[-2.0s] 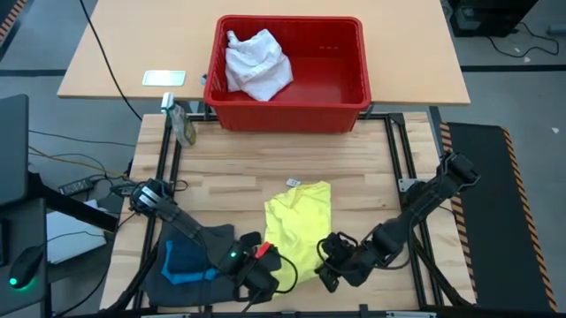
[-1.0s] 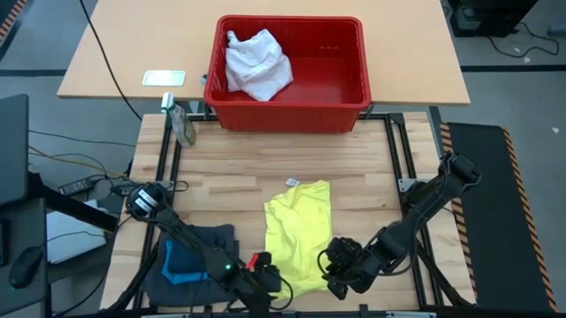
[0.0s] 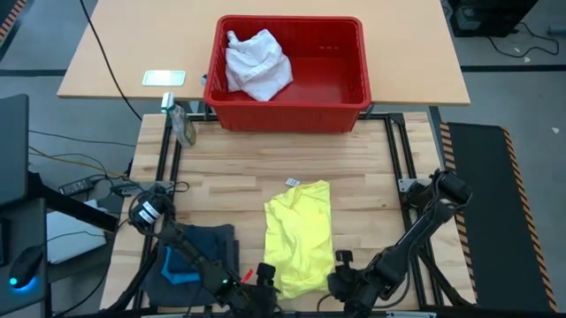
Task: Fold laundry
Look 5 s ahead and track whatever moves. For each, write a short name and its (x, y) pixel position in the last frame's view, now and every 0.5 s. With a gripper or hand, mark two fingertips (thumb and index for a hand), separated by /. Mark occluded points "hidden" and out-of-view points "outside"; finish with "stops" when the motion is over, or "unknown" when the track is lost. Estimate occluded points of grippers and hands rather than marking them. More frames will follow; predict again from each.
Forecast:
yellow shirt: (298, 238) (298, 240) (297, 239) (297, 221) (294, 197) (291, 188) (292, 189) (292, 201) (285, 211) (266, 221) (206, 246)
robot's left gripper: (281, 292)/(277, 306) (277, 290)/(276, 298) (269, 291)/(269, 291) (274, 230)/(274, 230) (270, 171)/(273, 174) (266, 155)/(275, 162) (263, 174)/(276, 180) (269, 182)/(279, 187) (284, 201)/(284, 202) (259, 203)/(260, 203) (184, 245)/(184, 246)
robot's right gripper: (333, 292)/(332, 281) (331, 290)/(330, 280) (331, 292)/(331, 291) (328, 219)/(328, 219) (319, 179)/(320, 178) (316, 167)/(323, 161) (312, 180)/(323, 174) (300, 193)/(310, 187) (299, 204)/(300, 204) (279, 205)/(280, 205) (220, 226)/(221, 226)

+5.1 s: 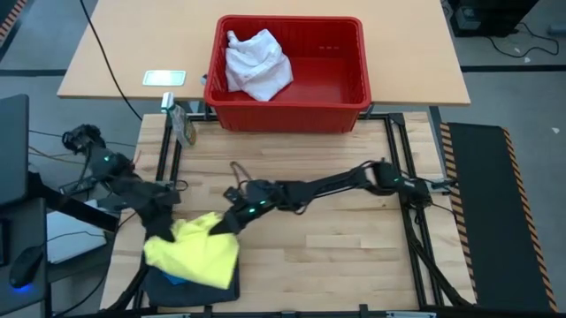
yellow shirt: (194, 251) (196, 264) (193, 265) stops
robot's left gripper: (173, 245)/(173, 245) (166, 258)/(170, 264) (158, 254)/(164, 265) (197, 235)/(201, 248) (204, 240)/(211, 249) (206, 238)/(211, 250) (217, 204)/(224, 215) (238, 150)/(247, 158) (240, 104)/(251, 108) (251, 123)/(261, 129) (261, 150)/(267, 154)
robot's right gripper: (211, 231)/(212, 230) (214, 248)/(216, 247) (203, 232)/(210, 222) (206, 238)/(209, 227) (205, 239)/(208, 228) (205, 216)/(207, 205) (229, 171)/(235, 160) (254, 122)/(259, 114) (290, 79)/(295, 74) (301, 92)/(307, 88) (301, 96)/(307, 92)

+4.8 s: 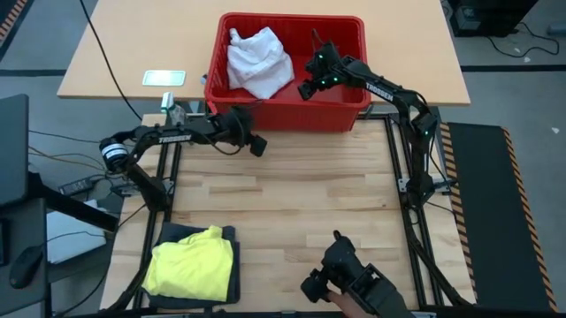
white cloth: (259, 64) (260, 65) (261, 69) (262, 75) (258, 81) (270, 77) (288, 70) (304, 68) (315, 83) (314, 138) (303, 209)
red plastic bin: (288, 72) (289, 74) (291, 79) (291, 81) (289, 85) stops
hand on the right: (328, 294)/(340, 284) (341, 301)/(349, 292) (348, 309)/(357, 300) (329, 294)/(340, 283) (301, 277)/(314, 267) (310, 279)/(324, 269) (329, 285)/(342, 275) (341, 289)/(354, 279) outside outside outside
robot's left gripper: (255, 136)/(264, 142) (267, 144)/(271, 147) (255, 101)/(259, 104) (254, 108)/(262, 112) (264, 123)/(270, 127) (264, 125)/(270, 128) (250, 105)/(256, 108) (247, 93)/(254, 99) (255, 110)/(260, 119) (261, 149)/(262, 161) (253, 216)/(255, 228)
robot's right gripper: (300, 90)/(306, 86) (309, 108)/(314, 103) (318, 127)/(323, 122) (306, 105)/(312, 100) (277, 86)/(285, 76) (270, 80)/(276, 74) (280, 52)/(281, 51) (311, 21)/(311, 20) (348, 31)/(348, 29) (327, 113)/(328, 111) (303, 237)/(304, 236)

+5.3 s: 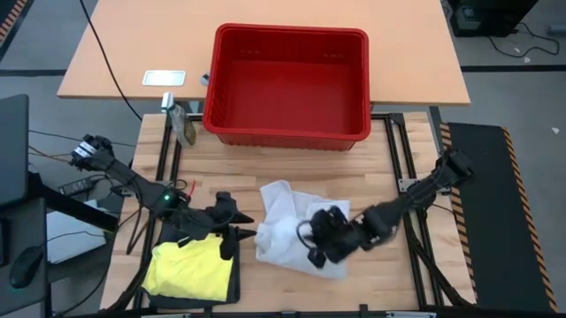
white cloth: (301, 231) (302, 220) (308, 223) (305, 224) (302, 226) (298, 236) (296, 240) (295, 239) (295, 239) (294, 238) (295, 246)
robot's left gripper: (254, 223)/(256, 235) (262, 209)/(266, 220) (270, 230)/(272, 240) (286, 235)/(284, 246) (278, 253)/(276, 264) (272, 265)/(269, 276) (257, 277)/(253, 288) (270, 282)/(258, 297) (276, 276)/(266, 288) (274, 278)/(270, 283) (275, 279)/(274, 280)
robot's right gripper: (305, 238)/(306, 237) (305, 203)/(306, 202) (312, 207)/(321, 202) (329, 221)/(334, 213) (334, 247)/(336, 243) (294, 288)/(294, 288) (311, 274)/(311, 274) (341, 290)/(333, 278) (332, 279)/(326, 263) (325, 273)/(325, 269) (325, 276)/(325, 276)

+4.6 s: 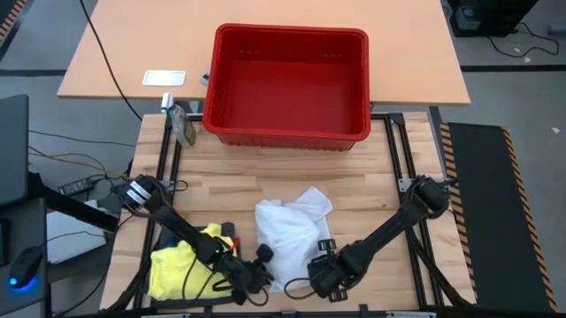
white cloth: (294, 238) (295, 247) (285, 227) (292, 237) (301, 243) (302, 244) (302, 244) (302, 244) (300, 241) (298, 238) (298, 243)
robot's left gripper: (274, 279)/(272, 282) (274, 274)/(274, 274) (265, 260)/(265, 260) (257, 263)/(256, 266) (279, 233)/(279, 237) (265, 222)/(270, 226) (253, 217)/(267, 224) (260, 209)/(269, 211) (281, 222)/(284, 225) (284, 207)/(285, 208) (285, 209)/(285, 210)
robot's right gripper: (325, 274)/(325, 273) (324, 271)/(324, 271) (318, 242)/(318, 242) (327, 256)/(326, 255) (327, 261)/(328, 253) (317, 222)/(329, 209) (312, 210)/(325, 204) (308, 203)/(316, 199) (301, 222)/(302, 219) (304, 214)/(304, 214) (317, 234)/(317, 233)

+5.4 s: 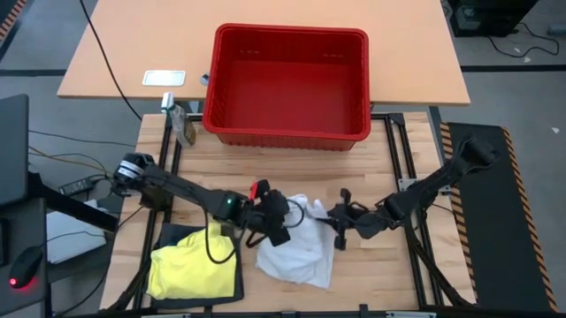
white cloth: (297, 241) (300, 233) (300, 233) (300, 234) (300, 234) (300, 234) (299, 232) (298, 231) (293, 190) (288, 139) (283, 98)
robot's left gripper: (288, 207)/(290, 210) (274, 201)/(281, 211) (284, 231)/(289, 242) (278, 240)/(285, 248) (268, 217)/(277, 226) (275, 216)/(289, 224) (288, 221)/(298, 228) (304, 216)/(305, 216) (300, 148)/(300, 149) (273, 63)/(273, 64) (271, 84)/(274, 85)
robot's right gripper: (316, 219)/(317, 216) (328, 206)/(329, 201) (288, 214)/(288, 213) (287, 222)/(287, 221) (315, 213)/(315, 209) (334, 214)/(342, 202) (315, 227)/(320, 218) (307, 225)/(307, 225) (301, 154)/(300, 154) (290, 73)/(290, 74) (293, 86)/(295, 88)

